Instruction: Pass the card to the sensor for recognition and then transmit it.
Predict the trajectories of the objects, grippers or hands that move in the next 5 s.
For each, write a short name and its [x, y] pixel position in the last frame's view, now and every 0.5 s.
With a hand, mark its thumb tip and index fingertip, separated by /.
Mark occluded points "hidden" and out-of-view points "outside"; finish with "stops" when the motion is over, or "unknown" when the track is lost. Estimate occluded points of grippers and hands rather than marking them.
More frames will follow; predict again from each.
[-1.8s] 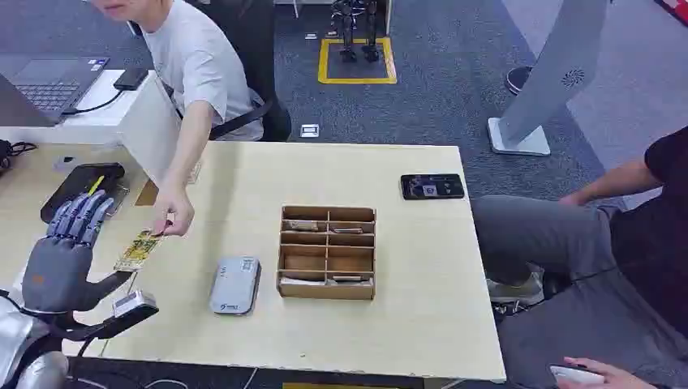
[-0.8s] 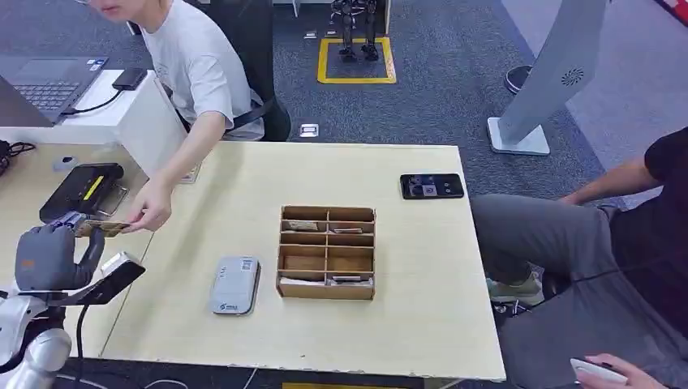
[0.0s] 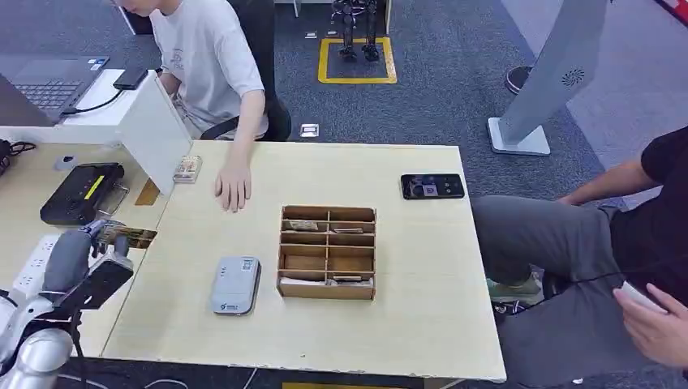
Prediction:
yellow patterned card: [129, 236] [197, 279] [238, 283] [244, 267] [232, 267] [219, 274] [219, 275] [224, 270] [223, 274] [220, 279] [221, 280]
white handheld controller: [644, 299] [599, 272] [567, 272] [551, 294] [541, 307] [530, 310] [520, 303] [512, 311] [510, 317] [515, 311] [546, 284]
robot hand: [122, 240]/[112, 224] [190, 281]/[182, 262] [232, 285]/[226, 264] [238, 269]/[231, 251] [226, 271]/[219, 253] [212, 280]/[206, 262] [211, 279]/[205, 263] [215, 273]/[210, 259] [216, 277]/[210, 262] [215, 284]/[210, 268] [218, 284]/[211, 267]
human hand on the right: [648, 285]/[615, 291] [603, 259]/[574, 266] [569, 261]/[544, 271] [552, 284]/[531, 295] [540, 297]/[522, 309] [529, 300]/[512, 313] [520, 293]/[503, 306] [513, 303]/[497, 316] [510, 314]/[498, 328] [515, 307]/[501, 321] [545, 272]/[525, 285]

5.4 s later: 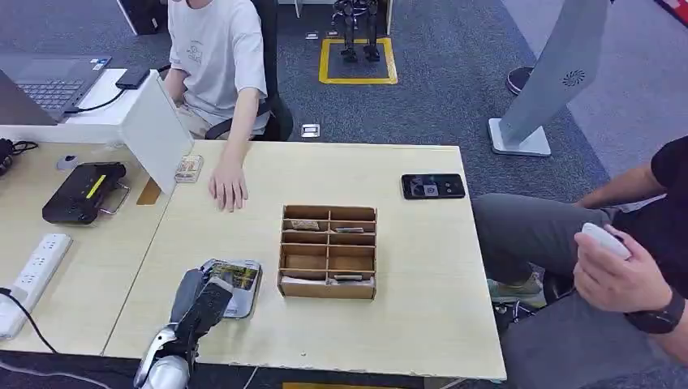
yellow patterned card: [233, 276] [181, 199] [128, 122] [123, 116] [144, 121] [172, 146] [184, 166] [184, 171] stops
white handheld controller: [605, 242] [570, 226] [534, 211] [526, 214] [568, 227] [639, 213] [649, 202] [614, 203] [592, 203] [626, 210] [631, 211]
robot hand: [220, 279]/[214, 262] [170, 201]/[161, 185] [120, 123]/[108, 108] [116, 118]/[105, 103] [132, 136]/[108, 89] [151, 161]/[116, 90] [214, 233]/[210, 163] [263, 278]/[286, 215] [284, 283]/[312, 224] [293, 288]/[319, 228] [282, 327]/[315, 268]
human hand on the left: [212, 197]/[220, 210] [187, 150]/[195, 175] [163, 104]/[170, 140] [137, 106]/[138, 134] [160, 118]/[151, 131] [184, 138]/[183, 150] [189, 153]/[193, 165] [189, 156]/[193, 169] [188, 158]/[194, 173] stops
human hand on the right: [607, 227]/[577, 236] [571, 216]/[545, 221] [534, 204]/[513, 206] [528, 209]/[505, 211] [574, 221]/[545, 222] [643, 207]/[614, 206] [653, 199]/[627, 196] [618, 198]/[593, 198] [595, 196]/[572, 199] [628, 204]/[606, 207] [633, 205]/[611, 207]

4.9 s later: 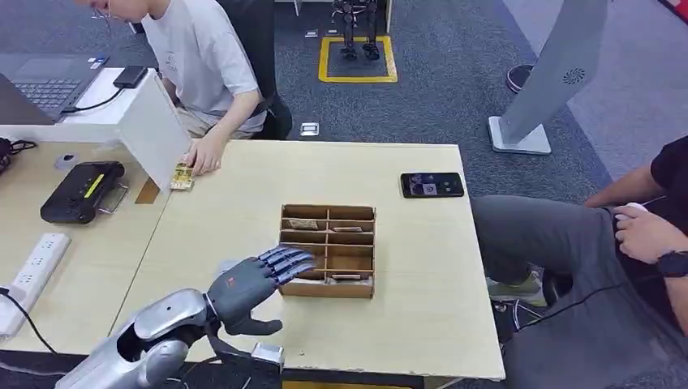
white handheld controller: [634, 213] [618, 202] [591, 205] [568, 209] [545, 213] [549, 206] [562, 203] [575, 200] [583, 202] [578, 199] [561, 198]
robot hand: [282, 325]/[314, 265] [282, 335]/[317, 277] [298, 333]/[327, 274] [310, 331]/[336, 271] [323, 329]/[344, 268] [318, 303]/[329, 237] [322, 303]/[331, 236] [325, 302]/[334, 235] [328, 305]/[339, 238] [332, 320]/[349, 254] [337, 327]/[355, 260]
human hand on the right: [635, 207]/[614, 210] [622, 198]/[601, 198] [595, 201]/[574, 203] [573, 205]/[551, 207] [550, 208]/[529, 212] [561, 201]/[533, 204] [571, 199]/[546, 201] [581, 196]/[559, 198] [588, 197]/[567, 199] [583, 195]/[562, 197] [567, 194]/[545, 196]

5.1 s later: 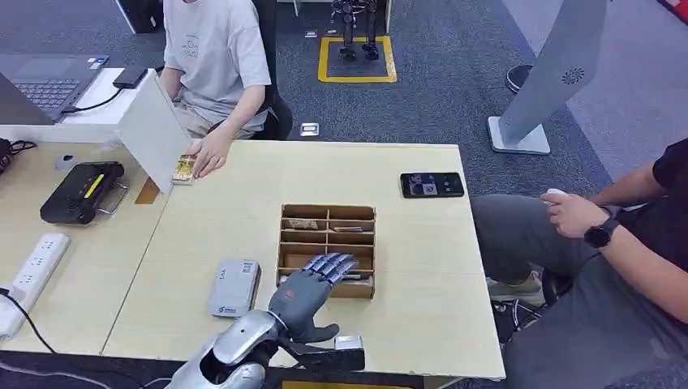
white handheld controller: [557, 198] [550, 199] [544, 197] [546, 194] [552, 190] [557, 188] [552, 187] [547, 188] stops
robot hand: [338, 328]/[356, 260] [340, 325]/[357, 258] [340, 325]/[357, 258] [338, 315]/[353, 250] [337, 307]/[348, 241] [340, 307]/[351, 242] stops

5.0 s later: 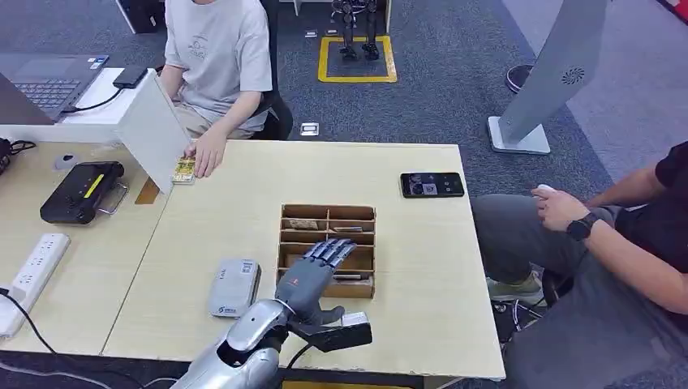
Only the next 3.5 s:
brown patterned card: [346, 278] [346, 278] [344, 285] [348, 256] [353, 216] [329, 189] [298, 164] [268, 139]
wooden compartment organizer: [327, 251] [327, 251] [327, 262] stops
white handheld controller: [545, 192] [545, 195] [548, 196] [600, 166] [662, 129] [635, 156] [585, 198] [534, 241]
robot hand: [343, 309]/[355, 245] [343, 307]/[355, 248] [341, 292]/[348, 269] [342, 254]/[348, 240] [344, 212]/[351, 198] [321, 184]/[327, 168] [292, 160]/[296, 142] [263, 136]/[265, 116]
human hand on the left: [185, 153]/[196, 176] [196, 151]/[198, 173] [250, 189]/[266, 204] [264, 199]/[283, 212] [266, 200]/[284, 213] [271, 180]/[280, 196] [276, 155]/[276, 174] [281, 130]/[272, 153]
human hand on the right: [554, 190]/[532, 191] [554, 193]/[534, 195] [557, 193]/[537, 196] [608, 163]/[586, 166] [671, 126]/[646, 130] [644, 152]/[618, 157] [595, 194]/[569, 201] [546, 235]/[519, 244]

